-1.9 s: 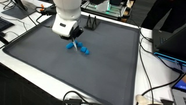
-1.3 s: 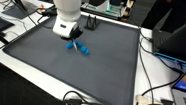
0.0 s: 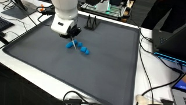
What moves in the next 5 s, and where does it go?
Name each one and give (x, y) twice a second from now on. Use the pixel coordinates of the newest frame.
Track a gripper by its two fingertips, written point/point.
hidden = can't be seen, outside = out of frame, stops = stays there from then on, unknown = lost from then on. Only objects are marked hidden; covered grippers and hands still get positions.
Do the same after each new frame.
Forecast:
white dough cutter: (73, 42) (72, 38) (70, 35) (69, 31) (70, 20) (75, 14) (82, 11) (86, 11) (87, 12) (88, 14) (88, 17)
gripper: (71, 39)/(72, 39) (69, 37)/(70, 37) (69, 35)/(69, 35) (68, 29)/(68, 29) (70, 19)/(71, 18) (75, 13)/(76, 13) (83, 11)/(84, 11) (88, 12)/(88, 13) (88, 12)/(88, 13) (91, 15)/(91, 15) (89, 17)/(89, 18)

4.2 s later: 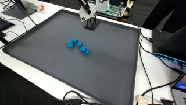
white dough cutter: (88, 12) (89, 15) (88, 18) (88, 20) (88, 21) (88, 22) stops
gripper: (89, 13)/(89, 13) (90, 16)/(90, 16) (89, 19)/(89, 19) (89, 21)/(89, 21) (89, 22)/(89, 22) stops

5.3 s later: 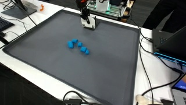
gripper: (89, 23)/(89, 24) (90, 24)/(89, 24) (90, 24)/(90, 24) (91, 24)/(90, 26) (92, 22)/(89, 27) (92, 21)/(88, 26) (91, 21)/(87, 26) (91, 19)/(87, 24) (91, 15)/(88, 21) (89, 8)/(87, 13) outside/(88, 4)

